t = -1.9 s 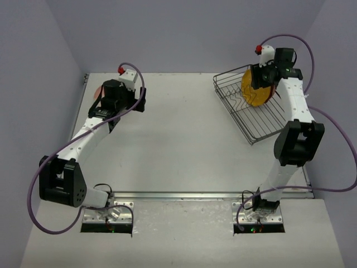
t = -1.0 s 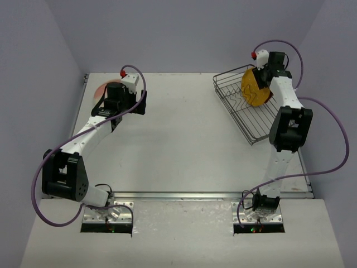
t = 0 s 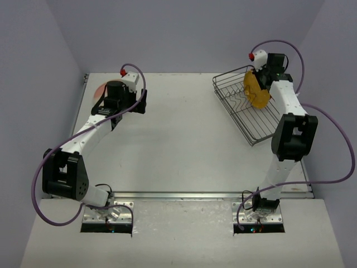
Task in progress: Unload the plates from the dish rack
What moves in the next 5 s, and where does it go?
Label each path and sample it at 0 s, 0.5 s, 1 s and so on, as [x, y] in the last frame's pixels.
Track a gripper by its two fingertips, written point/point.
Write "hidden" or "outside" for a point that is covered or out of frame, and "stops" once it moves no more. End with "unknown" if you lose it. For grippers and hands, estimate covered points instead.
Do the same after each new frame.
yellow dotted plate: [257, 89] [259, 88] [253, 82] [228, 86] [196, 104] [179, 116] [151, 123] [117, 130] [112, 135] [110, 137] [108, 137]
robot's left gripper: [127, 98]/[145, 104] [127, 94]/[145, 99] [133, 93]/[150, 100] [152, 96]/[164, 103] [161, 99]/[169, 106] [171, 115]/[172, 116] [132, 121]/[133, 121] [101, 136]/[102, 136] [101, 143]/[102, 142] [80, 140]/[90, 138] [97, 98]/[112, 105]
robot's right gripper: [262, 83]/[265, 82] [265, 80]/[268, 79] [267, 75]/[270, 74] [234, 75]/[237, 74] [206, 95]/[208, 94] [195, 103]/[197, 102] [190, 104]/[199, 102] [191, 106]/[202, 104] [192, 107]/[203, 105] [195, 104]/[207, 101] [222, 89]/[238, 87]

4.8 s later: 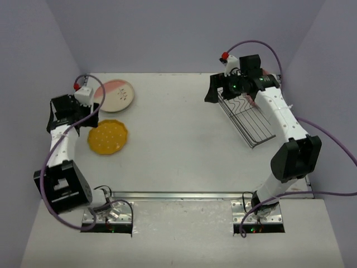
dark pink dotted plate: [259, 87] [259, 87] [259, 87] [259, 87] [256, 89] [257, 88] [260, 75] [216, 85] [182, 106] [172, 113] [131, 119]
robot's left gripper: [82, 116]/[96, 119] [135, 102]/[147, 112] [145, 109]/[157, 119] [145, 104]/[159, 114] [145, 102]/[161, 115] [145, 102]/[162, 115] [142, 100]/[160, 111] [144, 94]/[158, 103] [154, 101]/[162, 107] [160, 112]/[161, 113] [114, 120]/[115, 119]
robot's right gripper: [206, 99]/[221, 95] [249, 78]/[267, 74] [262, 81]/[280, 77] [258, 88]/[271, 85] [263, 88]/[266, 88] [264, 89]/[267, 88] [269, 76]/[272, 75] [236, 75]/[238, 74] [189, 108]/[191, 107] [187, 107]/[189, 105] [185, 104]/[194, 100]

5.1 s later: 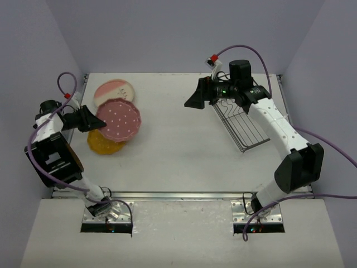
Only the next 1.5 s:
dark pink dotted plate: [118, 120] [106, 136] stops
robot's left gripper: [104, 124]/[105, 124] [93, 140]/[94, 140] [90, 140]/[92, 139] [84, 139]/[94, 136]

